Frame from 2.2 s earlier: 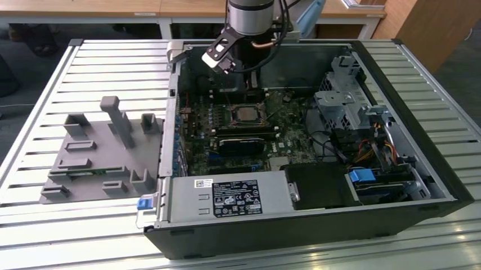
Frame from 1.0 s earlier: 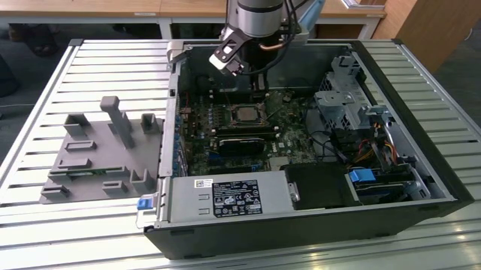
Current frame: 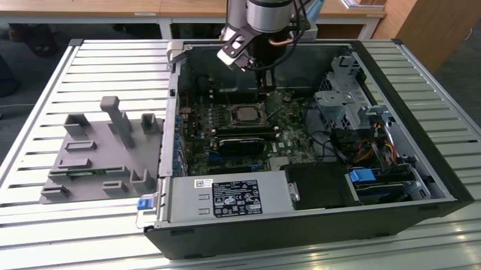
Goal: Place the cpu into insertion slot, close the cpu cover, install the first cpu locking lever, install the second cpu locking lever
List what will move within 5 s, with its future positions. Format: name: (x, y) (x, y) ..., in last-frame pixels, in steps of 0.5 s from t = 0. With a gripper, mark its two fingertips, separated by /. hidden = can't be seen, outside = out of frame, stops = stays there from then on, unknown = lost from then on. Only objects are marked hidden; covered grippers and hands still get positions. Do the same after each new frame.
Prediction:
gripper: (262, 101)/(262, 101) (266, 100)/(266, 100) (267, 98)/(267, 98) (269, 97)/(269, 97) (273, 97)/(273, 97) (277, 97)/(277, 97) (279, 97)/(279, 97) (280, 97)/(280, 97) (282, 97)/(282, 97) stops

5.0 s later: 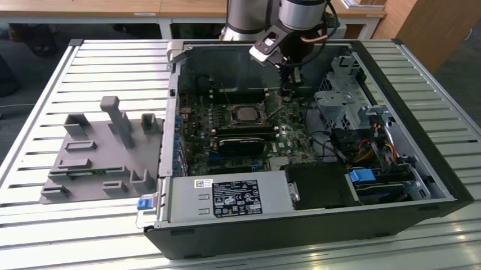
metal CPU socket cover: (271, 106) (271, 106) (271, 106) (271, 106) (270, 105) (269, 105) (268, 104) (267, 104) (265, 104) stops
gripper: (284, 97)/(284, 97) (286, 97)/(286, 97) (287, 97)/(287, 97) (288, 98)/(288, 98) (287, 99)/(287, 99) (286, 100)/(286, 100) (282, 101)/(282, 100) (278, 101)/(278, 101) (275, 102)/(275, 102) (272, 103)/(271, 102) (269, 103)/(269, 103)

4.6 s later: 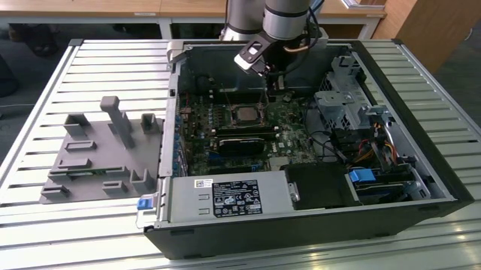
metal CPU socket cover: (263, 103) (261, 104) (259, 105) (257, 105) (255, 106) (253, 107) (252, 108) (251, 109) (250, 110) stops
gripper: (271, 103)/(271, 103) (268, 104)/(268, 103) (266, 105)/(266, 104) (264, 106)/(264, 106) (261, 107)/(261, 107) (258, 107)/(258, 107) (256, 107)/(256, 107) (254, 107)/(254, 107) (253, 107)/(253, 107) stops

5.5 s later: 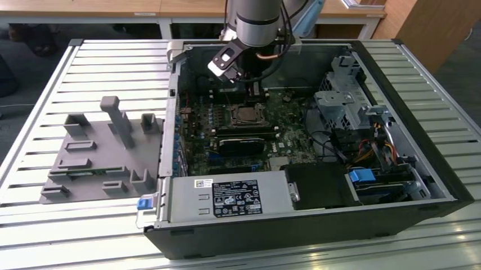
gripper: (250, 107)/(250, 107) (250, 106)/(250, 106) (251, 103)/(251, 103) (252, 97)/(252, 97) stops

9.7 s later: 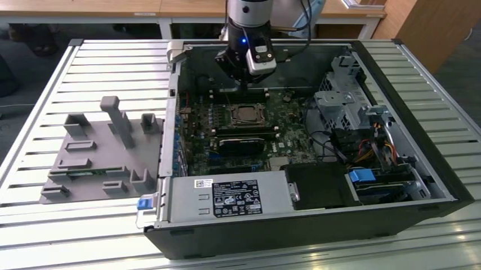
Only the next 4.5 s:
gripper: (244, 94)/(244, 94) (242, 94)/(241, 94) (241, 94)/(241, 94) (241, 94)/(241, 94) (241, 94)/(240, 94) (237, 94)/(237, 94) (234, 94)/(234, 94) (232, 94)/(232, 94) (227, 95)/(226, 95) (222, 95)/(222, 95)

